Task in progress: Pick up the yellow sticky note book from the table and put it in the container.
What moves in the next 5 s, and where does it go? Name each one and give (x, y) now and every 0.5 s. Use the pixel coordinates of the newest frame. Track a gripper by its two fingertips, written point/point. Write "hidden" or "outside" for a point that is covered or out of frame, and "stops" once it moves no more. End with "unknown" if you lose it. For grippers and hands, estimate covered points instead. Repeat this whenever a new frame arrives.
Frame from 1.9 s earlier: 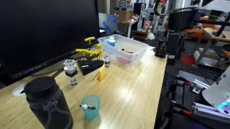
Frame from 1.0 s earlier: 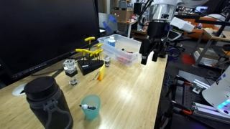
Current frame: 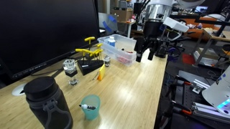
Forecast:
yellow sticky note pad: (102, 72) (102, 72) (102, 72) (102, 72) (102, 72) (102, 72) (101, 72) (101, 72) (102, 68) (105, 62) (109, 53)
gripper: (149, 60)/(139, 61) (129, 60)/(115, 58) (121, 62)/(106, 58) (120, 62)/(106, 58) (112, 65)/(99, 61) (109, 69)/(96, 65) (109, 74)/(97, 70) (105, 76)/(97, 73) (99, 72)/(98, 72) (102, 66)/(101, 66) (108, 52)/(107, 52)

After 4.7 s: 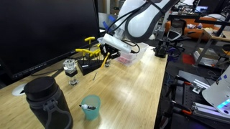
yellow sticky note pad: (105, 60) (111, 49) (116, 40) (117, 41) (120, 44) (121, 42) (125, 36) (128, 32) (124, 36) (120, 40) (119, 47)
gripper: (105, 62)/(103, 61) (109, 49)/(109, 48) (115, 39)/(115, 38) (117, 42)/(117, 41) (120, 45)/(119, 44) (120, 45)/(119, 44) (124, 38)/(123, 37) (129, 34)/(129, 34) (123, 42)/(123, 41) (120, 42)/(120, 41) (117, 43)/(115, 38)

